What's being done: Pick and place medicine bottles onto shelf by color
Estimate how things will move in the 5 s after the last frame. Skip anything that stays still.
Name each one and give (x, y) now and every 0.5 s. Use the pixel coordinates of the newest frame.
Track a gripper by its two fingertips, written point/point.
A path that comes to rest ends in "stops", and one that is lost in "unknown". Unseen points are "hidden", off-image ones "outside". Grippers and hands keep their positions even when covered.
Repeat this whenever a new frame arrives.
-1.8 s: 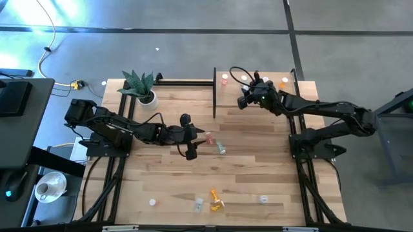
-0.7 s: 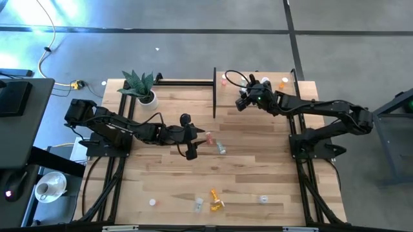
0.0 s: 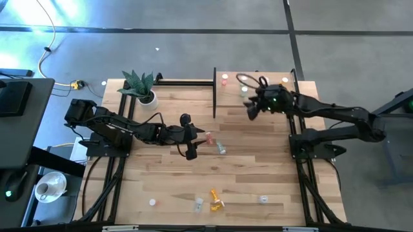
gray medicine bottle: (263, 200) (263, 200) (263, 200) (263, 200) (263, 200) hidden (263, 200) (263, 200) hidden hidden (234, 150)
robot's right gripper: (243, 104)/(248, 100) (249, 138)/(251, 132) (253, 157)/(253, 152) (252, 172)/(252, 168) (262, 177)/(263, 172) (262, 197)/(266, 185) (262, 203)/(267, 191) (261, 204)/(267, 193) (262, 201)/(265, 195) (249, 200)/(251, 194) (236, 165)/(237, 159)

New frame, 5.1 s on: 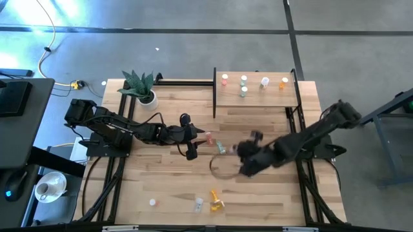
gray medicine bottle: (234, 150) (249, 109) (261, 90) hidden hidden (265, 93) (265, 93) (265, 93) hidden (265, 93) (265, 93)
robot's left gripper: (204, 132)/(206, 140) (204, 132)/(206, 140) (204, 132)/(205, 141) (204, 132)/(205, 141) (204, 132)/(205, 141) (204, 132)/(205, 141) (204, 132)/(205, 141) (203, 133)/(205, 141) (199, 136)/(201, 144) (198, 139)/(199, 147) (180, 160)/(181, 168)
robot's right gripper: (237, 153)/(238, 148) (255, 99)/(259, 95) (268, 92)/(273, 89) (265, 94)/(270, 92) (264, 94)/(269, 93) (262, 93)/(268, 91) (263, 91)/(270, 89) (258, 90)/(264, 87) (256, 119)/(260, 113) (257, 138)/(261, 132) (243, 139)/(247, 133)

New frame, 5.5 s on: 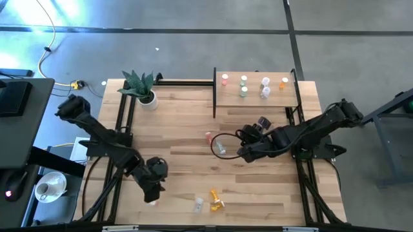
robot's left gripper: (165, 181)/(165, 189) (161, 184)/(159, 193) (163, 184)/(159, 195) (160, 196)/(155, 206) (156, 197)/(153, 207) (154, 199)/(152, 209) (155, 198)/(153, 208) (155, 199)/(154, 206) (157, 198)/(155, 204) (177, 169)/(175, 174) (198, 108)/(198, 114)

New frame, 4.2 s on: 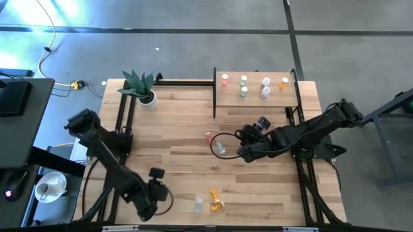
red medicine bottle: hidden hidden hidden (210, 81) (223, 81) (224, 86) (225, 88) stops
robot's left gripper: (163, 192)/(161, 197) (188, 148)/(187, 153) (198, 87)/(198, 92) (207, 73)/(208, 78) (223, 82)/(224, 86) (223, 86)/(224, 90) (223, 87)/(224, 91) (223, 86)/(224, 90) (223, 85)/(224, 90) (224, 84)/(225, 90) (214, 81)/(215, 87)

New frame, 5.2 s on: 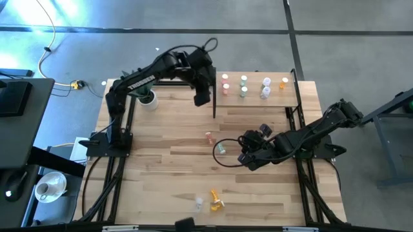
orange medicine bottle: (215, 196) (215, 196) (215, 196) (215, 196) (215, 196) (215, 196) (216, 196) (217, 196) (219, 192) (222, 184) (231, 175)
robot's left gripper: (209, 88)/(210, 94) (204, 124)/(204, 130) (204, 164)/(200, 170) (207, 187)/(202, 193) (216, 188)/(209, 195) (217, 189)/(210, 195) (216, 188)/(210, 194) (214, 190)/(211, 193) (217, 186)/(214, 189) (220, 179)/(218, 182) (229, 173)/(227, 176)
robot's right gripper: (240, 143)/(245, 137) (241, 147)/(245, 141) (241, 147)/(245, 141) (241, 147)/(245, 140) (241, 146)/(245, 140) (241, 146)/(245, 139) (241, 146)/(245, 139) (241, 146)/(245, 139) (241, 146)/(245, 139) (238, 149)/(242, 141) (235, 157)/(237, 148)

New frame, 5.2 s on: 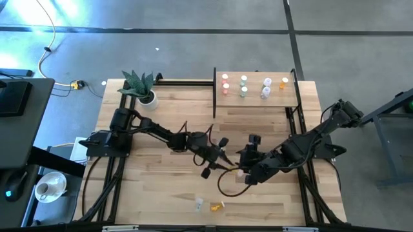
orange medicine bottle: (236, 170) (238, 157) (240, 151) (241, 149) (242, 149) (242, 149) (242, 149) (244, 149) (250, 136) hidden hidden
robot's left gripper: (233, 167)/(231, 171) (237, 154)/(236, 158) (238, 150)/(237, 154) (239, 148)/(237, 152) (240, 147)/(239, 151) (240, 147)/(239, 151) (241, 147)/(239, 152) (241, 146)/(239, 153) (240, 133)/(238, 142) (237, 136)/(235, 144) (230, 131)/(228, 140)
robot's right gripper: (236, 161)/(236, 153) (234, 160)/(235, 150) (243, 155)/(244, 143) (246, 153)/(248, 142) (243, 151)/(245, 140) (244, 151)/(245, 143) (244, 150)/(245, 145) (244, 150)/(245, 145) (251, 133)/(254, 129) (264, 101)/(268, 99) (277, 89)/(282, 88)

